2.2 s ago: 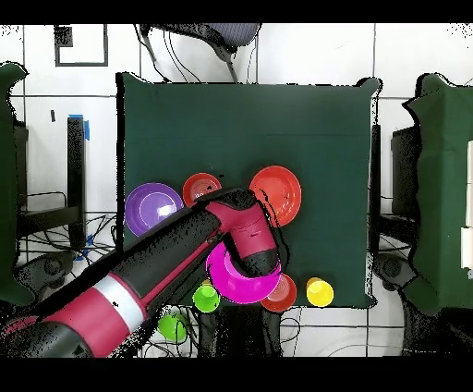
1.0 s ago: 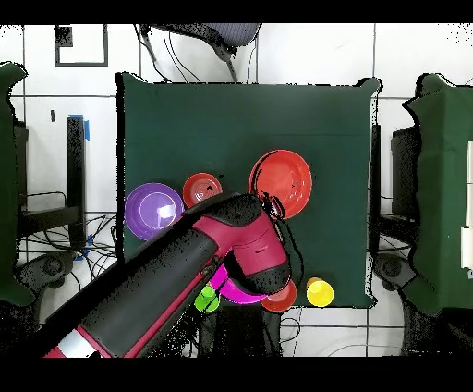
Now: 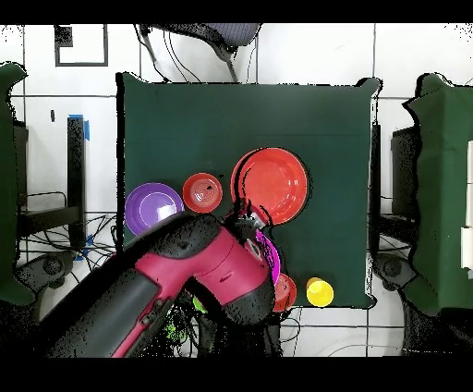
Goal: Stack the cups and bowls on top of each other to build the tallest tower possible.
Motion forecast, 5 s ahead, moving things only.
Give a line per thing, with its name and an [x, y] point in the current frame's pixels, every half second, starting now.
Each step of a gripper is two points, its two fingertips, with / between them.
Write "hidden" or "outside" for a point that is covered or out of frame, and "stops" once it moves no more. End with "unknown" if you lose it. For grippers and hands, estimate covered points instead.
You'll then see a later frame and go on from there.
large red bowl: [270, 186] [263, 204] [260, 222] [263, 240] [264, 250] [262, 256] [259, 260] [256, 263] stops
gripper: [244, 201]/[244, 201] [230, 218]/[230, 218] [231, 238]/[231, 238] [236, 257]/[236, 257] [237, 268]/[237, 268] [236, 273]/[236, 273] [233, 277]/[233, 277] [231, 277]/[231, 277] [227, 281]/[227, 281] [225, 282]/[225, 282] [228, 275]/[228, 275]

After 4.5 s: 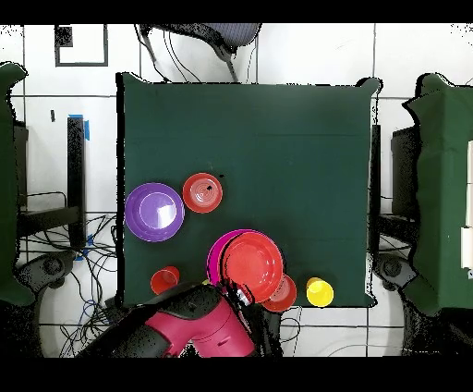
large red bowl: [251, 268] [254, 265] [255, 268] [255, 269] [251, 265] [245, 261] [242, 257] [240, 255] stops
gripper: [225, 282]/[225, 282] [228, 275]/[228, 275] [229, 275]/[229, 275] [229, 278]/[229, 278] [225, 275]/[225, 275] [219, 267]/[219, 267] [215, 263]/[215, 263] [214, 261]/[214, 261] stops

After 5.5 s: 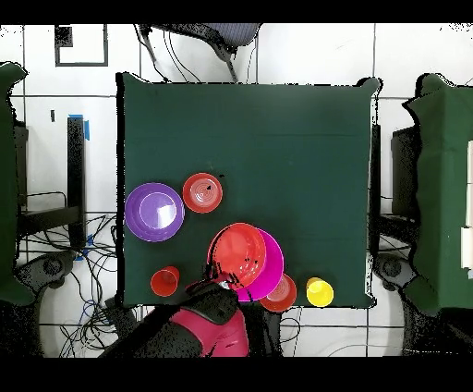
large red bowl: [237, 257] [245, 261] [252, 260] [260, 260] [263, 260] [265, 258] [264, 256] [258, 258] [262, 257] [279, 246] [275, 254]
large magenta bowl: [245, 265] [246, 265] [246, 264] [246, 264] [246, 263] [246, 263] [246, 263] [251, 262] [263, 259] [279, 246] [276, 254]
gripper: [211, 262]/[211, 262] [216, 272]/[216, 272] [225, 269]/[225, 269] [230, 268]/[230, 268] [235, 267]/[235, 267] [236, 265]/[236, 265] [236, 263]/[236, 263] [230, 262]/[235, 260] [224, 263]/[239, 258] stops

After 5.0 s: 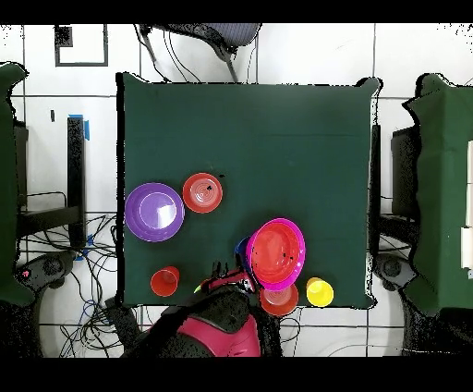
gripper: [222, 262]/[237, 257] [222, 262]/[237, 256] [223, 261]/[238, 256] [231, 260]/[246, 256] [239, 260]/[253, 255] [241, 268]/[254, 262] [239, 273]/[252, 266] [240, 274]/[253, 268] [247, 273]/[261, 266] [254, 271]/[268, 266] [251, 272]/[264, 265]

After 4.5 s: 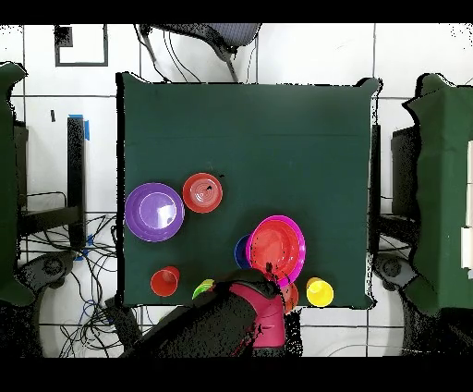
large red bowl: [274, 251] [274, 251] [274, 251] [275, 249] [275, 249] [270, 248] [256, 245] [249, 240] [265, 244] [281, 242] [292, 239]
large magenta bowl: [276, 251] [276, 251] [276, 251] [277, 250] [277, 250] [273, 250] [259, 246] [250, 243] [266, 246] [281, 245] [292, 242]
small blue bowl: [253, 251] [253, 251] [253, 251] [243, 254] [238, 255] [235, 256] [230, 257] stops
gripper: [254, 271]/[268, 266] [251, 272]/[264, 265] [247, 271]/[260, 264] [253, 268]/[253, 268] [252, 267]/[252, 267] [248, 266]/[248, 266] [234, 266]/[234, 266] [230, 269]/[230, 269] [245, 273]/[245, 273] [252, 266]/[252, 266] [265, 252]/[265, 252]

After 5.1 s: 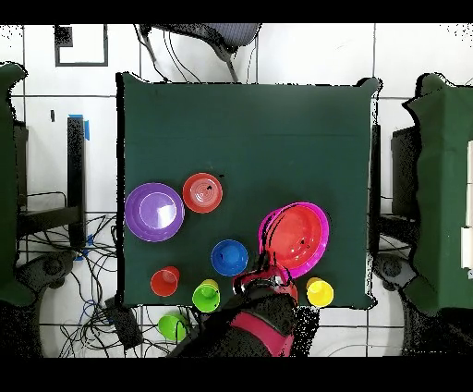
large red bowl: [294, 238] [296, 219] [295, 208] [294, 208] [285, 210] [272, 210] stops
large magenta bowl: [293, 241] [294, 222] [295, 211] [294, 211] [286, 211] [273, 211] stops
gripper: [265, 252]/[265, 252] [264, 238]/[264, 238] [263, 223]/[263, 223] [265, 219]/[265, 219] [262, 224]/[262, 224] [255, 224]/[268, 220] [257, 225]/[270, 220] [256, 237]/[267, 229] [260, 256]/[269, 245] [255, 260]/[264, 250] [252, 264]/[262, 254]

